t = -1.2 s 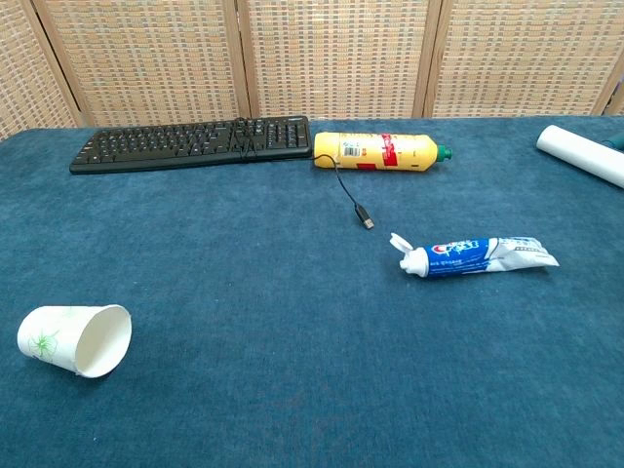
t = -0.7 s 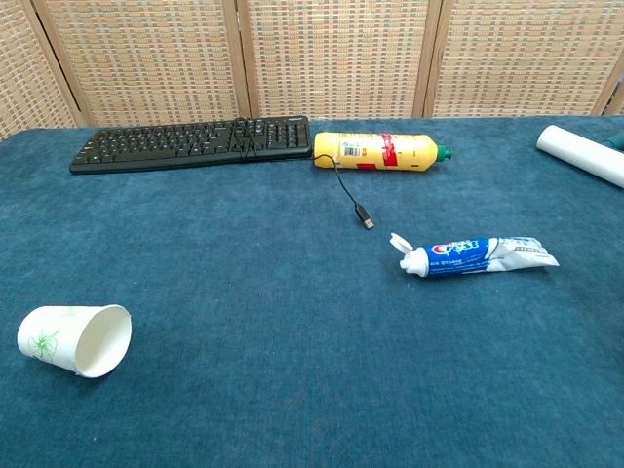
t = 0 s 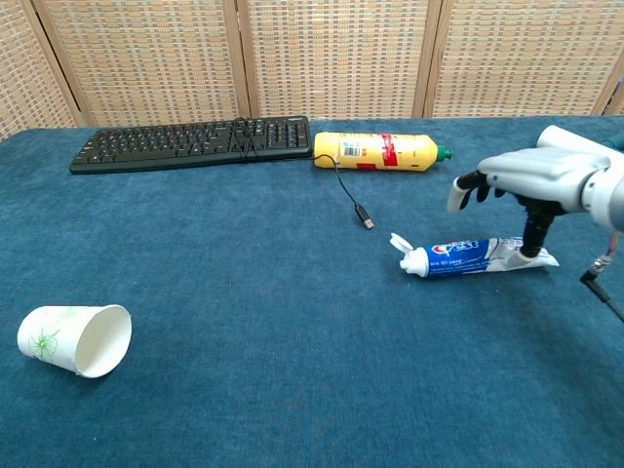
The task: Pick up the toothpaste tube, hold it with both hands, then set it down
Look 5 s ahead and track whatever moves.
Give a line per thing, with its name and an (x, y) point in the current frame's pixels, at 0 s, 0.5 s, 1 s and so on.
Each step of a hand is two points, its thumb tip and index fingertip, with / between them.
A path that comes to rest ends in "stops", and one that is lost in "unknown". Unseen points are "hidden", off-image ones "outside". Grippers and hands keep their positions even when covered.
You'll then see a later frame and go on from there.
blue and white toothpaste tube: (478, 256) (478, 256) (473, 254) (451, 245) (382, 211) (314, 186) (286, 200) (276, 203) (270, 198) (269, 182) (269, 176)
left robot hand: outside outside outside outside outside (99, 9)/(106, 5) (193, 2)/(201, 4) (245, 13)/(251, 23) (263, 34)/(262, 44) (245, 48)/(247, 59) (232, 37)/(241, 54)
right robot hand: (513, 263)/(453, 208) (496, 271)/(450, 236) (492, 266)/(454, 237) (473, 255)/(438, 225) (401, 221)/(371, 189) (332, 197)/(307, 164) (304, 212)/(280, 179) (294, 216)/(270, 183) (290, 211)/(266, 176) (292, 197)/(268, 160) (289, 191)/(268, 154)

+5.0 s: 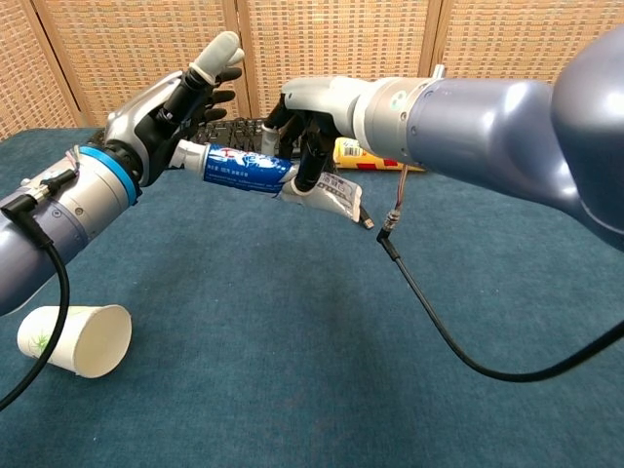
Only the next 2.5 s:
blue and white toothpaste tube: (269, 176) (272, 172) (278, 166) (299, 165) (353, 208) (337, 290)
left robot hand: (232, 37)/(241, 54) (233, 35)/(241, 54) (230, 32)/(237, 51) (196, 24)/(209, 41) (78, 5)/(107, 10) outside
right robot hand: (289, 191)/(268, 154) (293, 186)/(272, 149) (299, 179)/(278, 142) (320, 178)/(298, 142) (385, 205)/(359, 160) (420, 228)/(377, 136)

